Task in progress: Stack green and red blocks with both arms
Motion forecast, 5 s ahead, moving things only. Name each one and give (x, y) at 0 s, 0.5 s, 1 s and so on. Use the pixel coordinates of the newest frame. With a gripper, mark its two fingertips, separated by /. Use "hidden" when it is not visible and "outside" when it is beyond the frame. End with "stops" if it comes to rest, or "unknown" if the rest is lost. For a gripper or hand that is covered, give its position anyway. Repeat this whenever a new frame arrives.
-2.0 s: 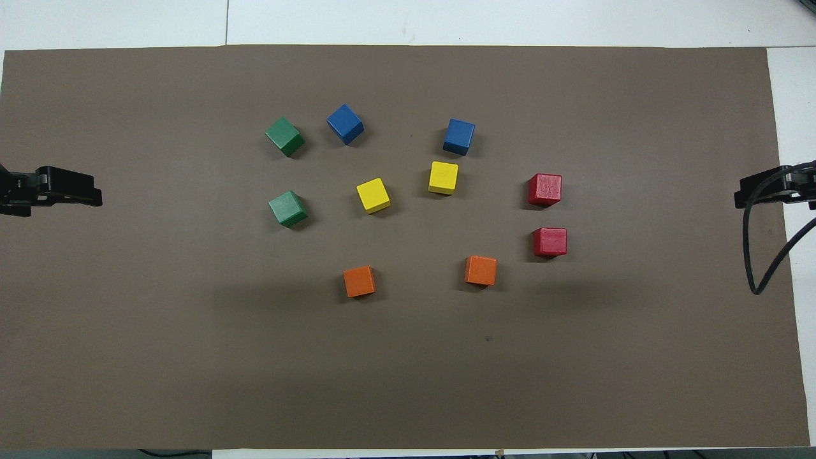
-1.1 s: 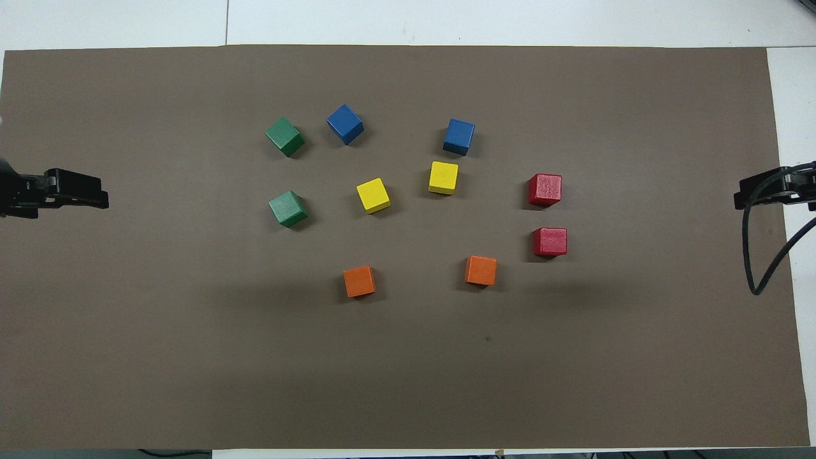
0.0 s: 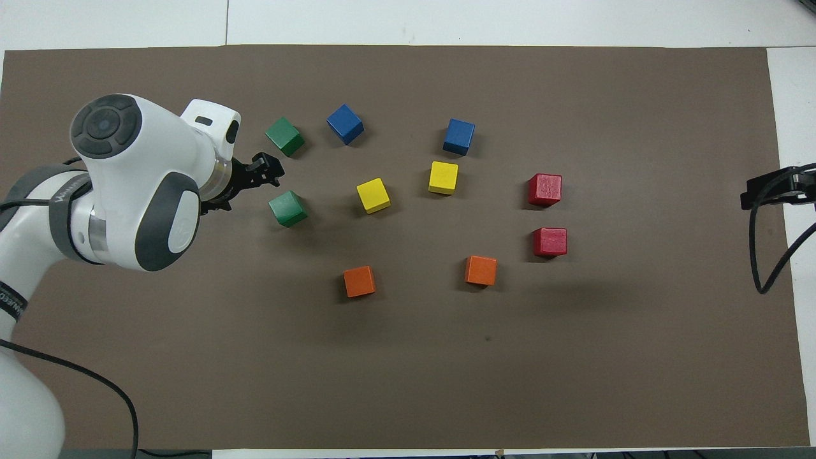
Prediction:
green block: (288, 209) (288, 209) (288, 209) (288, 209) (288, 209) (285, 206) (241, 196) (118, 194) (104, 205) (113, 205) (115, 205)
red block: (549, 242) (549, 242) (549, 242) (549, 242) (549, 242) (549, 242) (549, 242) (549, 242) (567, 233) (629, 202) (672, 192)
robot's left gripper: (271, 179)/(227, 202) (293, 181)/(254, 206) (294, 178)/(259, 206) (302, 184)/(268, 211) (302, 194)/(275, 215) (299, 199)/(279, 214) (263, 182)/(240, 194) (126, 190)/(99, 194) (123, 203)/(98, 206) (127, 203)/(102, 206) (136, 202)/(91, 204)
robot's right gripper: outside/(747, 201) (807, 194)/(739, 191) (710, 194)/(649, 184) (618, 206)/(567, 195) (586, 221)/(539, 212) (579, 233)/(533, 229) (578, 231)/(533, 228) (574, 233)/(530, 230) (562, 235)/(537, 233) (621, 198)/(593, 198) (690, 183)/(661, 185)

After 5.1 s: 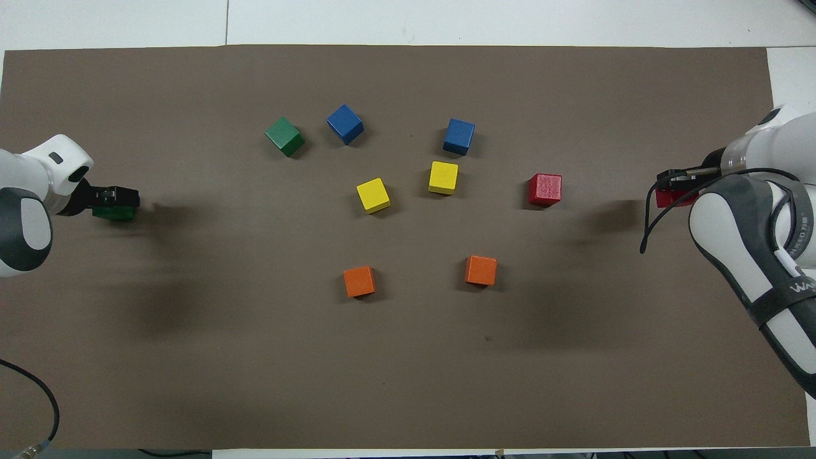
green block: (284, 136) (284, 136) (284, 136) (284, 136) (284, 137) (285, 138) (276, 136) (258, 133) (169, 140) (86, 167) (92, 198)
red block: (677, 191) (679, 201) (672, 204) (668, 205) (668, 205) (668, 205) hidden hidden hidden (668, 205) (668, 205)
robot's left gripper: (133, 200)/(89, 202) (170, 138)/(121, 154) (261, 121)/(227, 154) (268, 106)/(244, 144) (287, 102)/(263, 139) (300, 116)/(274, 150) (295, 130)/(278, 151) (288, 128)/(272, 146) (186, 135)/(158, 144) (101, 173)/(71, 172) (110, 200)/(83, 200)
robot's right gripper: (689, 183)/(661, 185) (691, 194)/(664, 195) (684, 198)/(658, 198) (682, 198)/(656, 199) (695, 194)/(650, 195) (682, 178)/(633, 177) (601, 183)/(553, 175) (578, 185)/(533, 176) (573, 186)/(529, 177) (567, 194)/(525, 185) (558, 195)/(533, 191)

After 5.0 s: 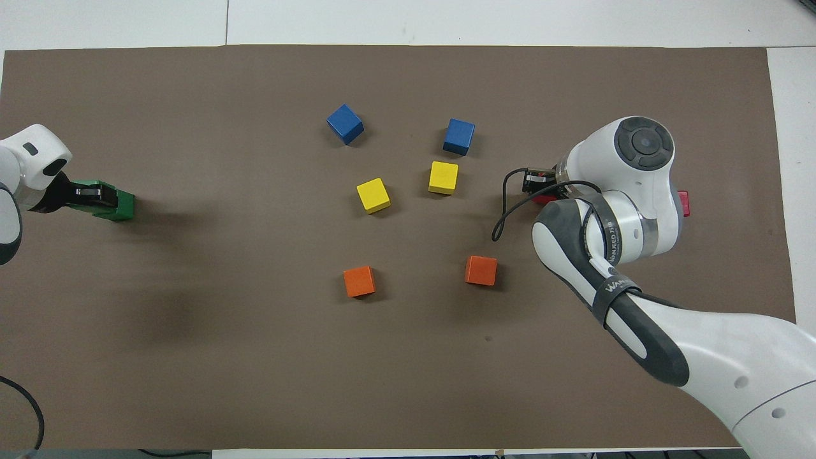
red block: (548, 190) (647, 169) (693, 174) (686, 188) (686, 199) stops
robot's left gripper: (110, 200)/(83, 200) (115, 201)/(89, 202) (111, 199)/(84, 200) (112, 197)/(85, 199) (114, 200)/(88, 201) (114, 200)/(87, 201) (119, 199)/(73, 199) (90, 179)/(39, 179) (76, 161)/(17, 168) (75, 178)/(11, 189) (80, 198)/(14, 208)
robot's right gripper: (558, 195)/(533, 191) (662, 173)/(634, 173) (702, 182)/(674, 182) (690, 195)/(663, 196) (694, 205)/(668, 205) (692, 208)/(665, 208) (691, 209)/(665, 209) (692, 209)/(665, 209) (695, 210)/(668, 209) (695, 210)/(668, 210) (708, 208)/(661, 207)

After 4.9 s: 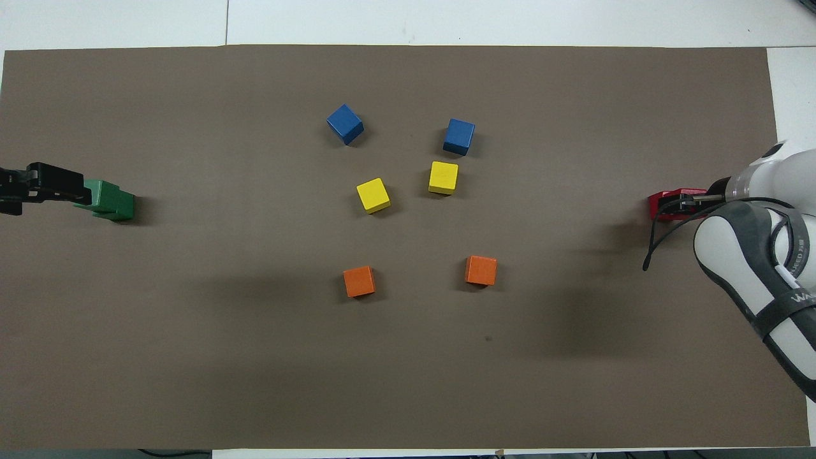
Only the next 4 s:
robot's left gripper: (82, 196)/(17, 207) (79, 213)/(10, 223) (88, 207)/(20, 216) (87, 205)/(19, 214) (85, 206)/(17, 214) (85, 213)/(17, 222) stops
robot's right gripper: (707, 209)/(661, 208) (724, 192)/(675, 192) (779, 174)/(719, 176) outside/(758, 201) outside/(759, 199) (811, 190)/(741, 196) outside/(753, 192) stops

